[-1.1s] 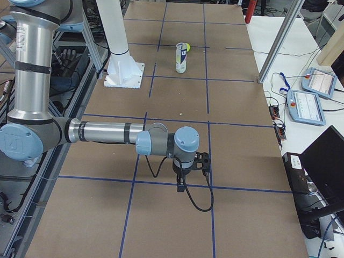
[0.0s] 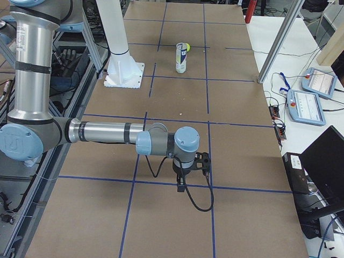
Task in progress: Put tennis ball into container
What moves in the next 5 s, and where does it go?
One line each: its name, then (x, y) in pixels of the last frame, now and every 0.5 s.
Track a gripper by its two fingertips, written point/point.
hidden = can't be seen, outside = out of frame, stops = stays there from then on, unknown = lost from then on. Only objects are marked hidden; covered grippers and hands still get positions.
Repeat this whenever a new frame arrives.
yellow tennis ball: (185, 47) (185, 47) (185, 47) (185, 47) (185, 47) (185, 47) (185, 47) (185, 47) (185, 47) (187, 41) (190, 30)
right gripper: outside outside outside (193, 29)/(192, 25) (191, 35)/(190, 31) (189, 43)/(188, 39) (186, 48)/(185, 44) (186, 49)/(185, 45) (185, 49)/(185, 45) (187, 43)/(186, 39) (191, 32)/(190, 28)

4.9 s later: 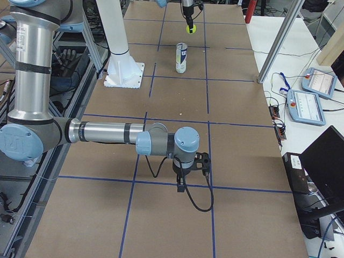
yellow tennis ball: (191, 29) (188, 33) (185, 37) (183, 44) (182, 48) stops
right gripper: (191, 31)/(190, 27) (189, 35)/(187, 31) (187, 39)/(184, 35) (186, 40)/(182, 36) (189, 36)/(185, 33) (195, 29)/(193, 26) (202, 22)/(201, 18) outside outside outside outside

